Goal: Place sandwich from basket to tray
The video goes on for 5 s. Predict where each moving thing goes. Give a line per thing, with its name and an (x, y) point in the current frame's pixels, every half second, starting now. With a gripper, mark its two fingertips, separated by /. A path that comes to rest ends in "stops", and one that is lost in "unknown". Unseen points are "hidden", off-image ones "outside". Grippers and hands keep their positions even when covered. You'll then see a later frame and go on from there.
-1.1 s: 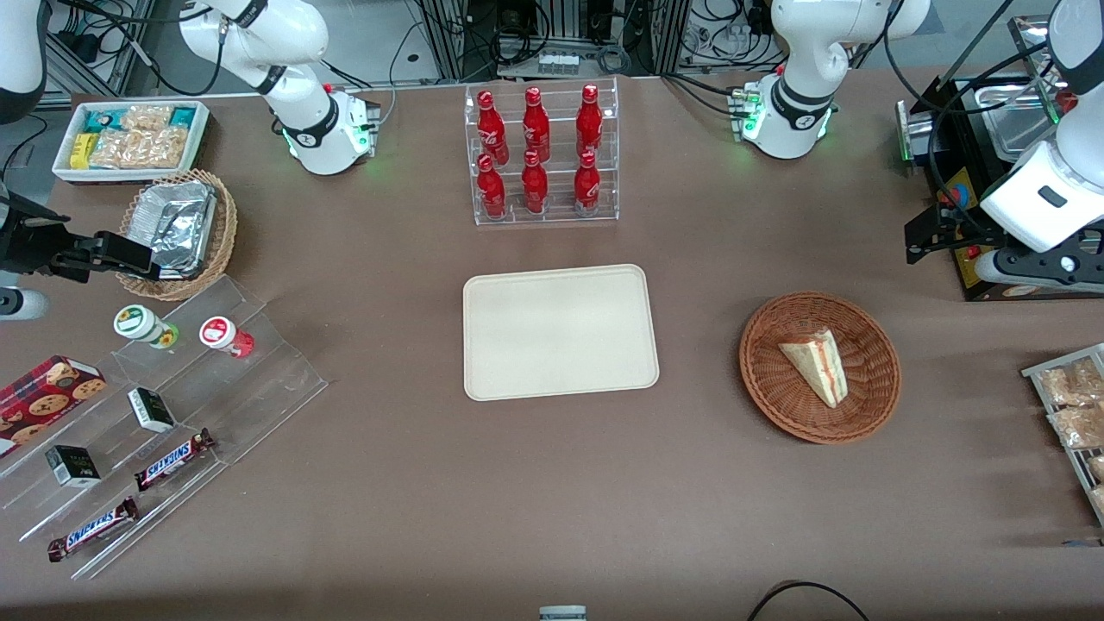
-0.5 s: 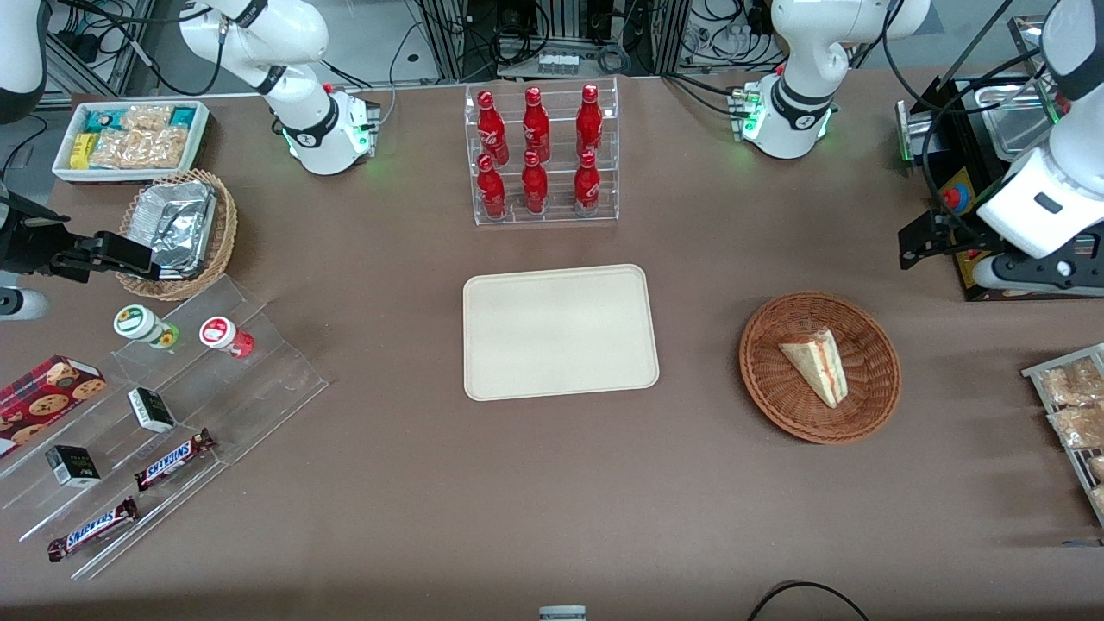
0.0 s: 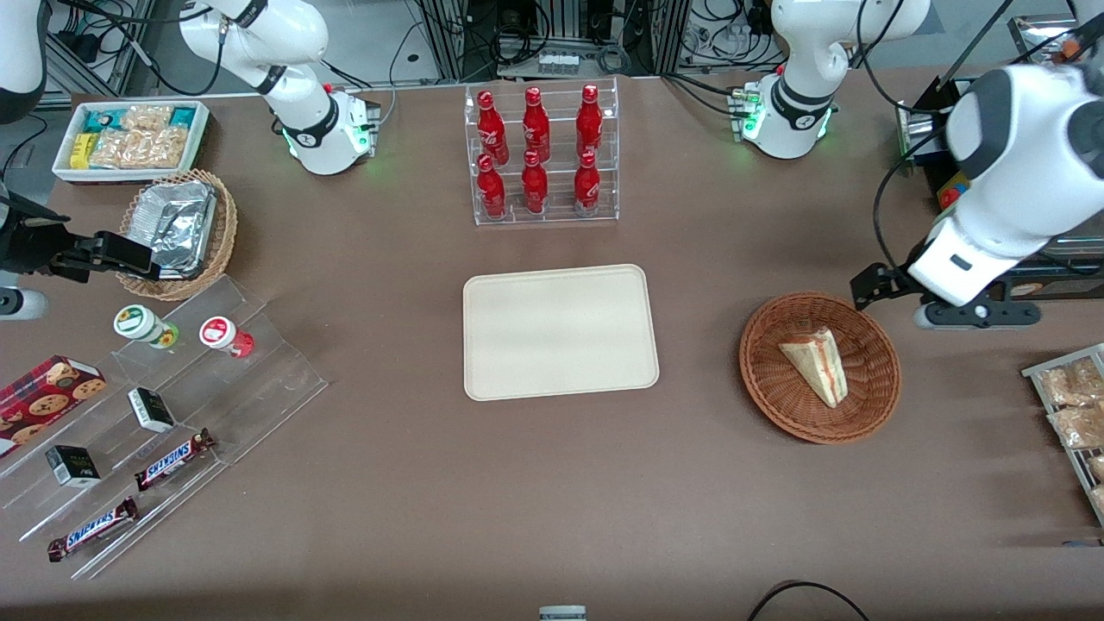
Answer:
triangular sandwich: (818, 366) (818, 366) (818, 366) (818, 367) (818, 369) (819, 369) (801, 344) (673, 345) (578, 342) (558, 337) (554, 334)
gripper: (858, 306)/(919, 305) (827, 325)/(875, 312) (811, 349)/(853, 332) (800, 358)/(839, 341) (803, 359)/(822, 350) (812, 356)/(823, 352) (800, 323)/(809, 320) (660, 319)/(670, 316) (572, 323)/(581, 322) (548, 318)/(556, 318) (556, 317)/(563, 317)

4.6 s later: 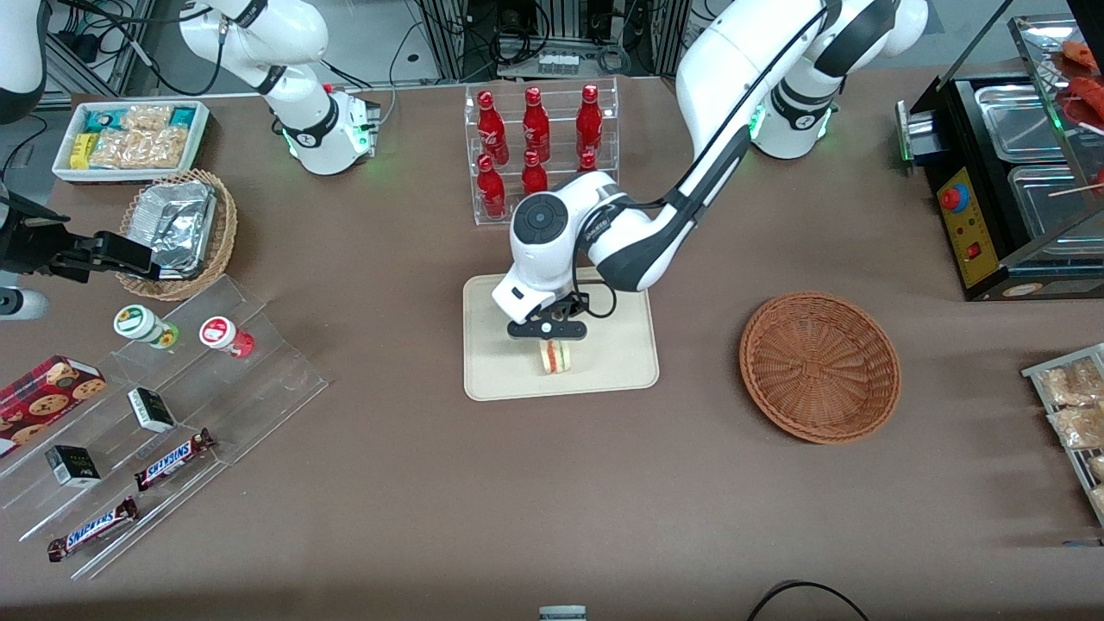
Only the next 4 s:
gripper: (550, 319)/(558, 319) (553, 315)/(562, 315) (532, 313)/(573, 314) (551, 309)/(602, 303) (641, 300)/(700, 286) (729, 287)/(794, 276) (793, 272)/(861, 267) (872, 247)/(943, 247) (899, 238)/(971, 238)

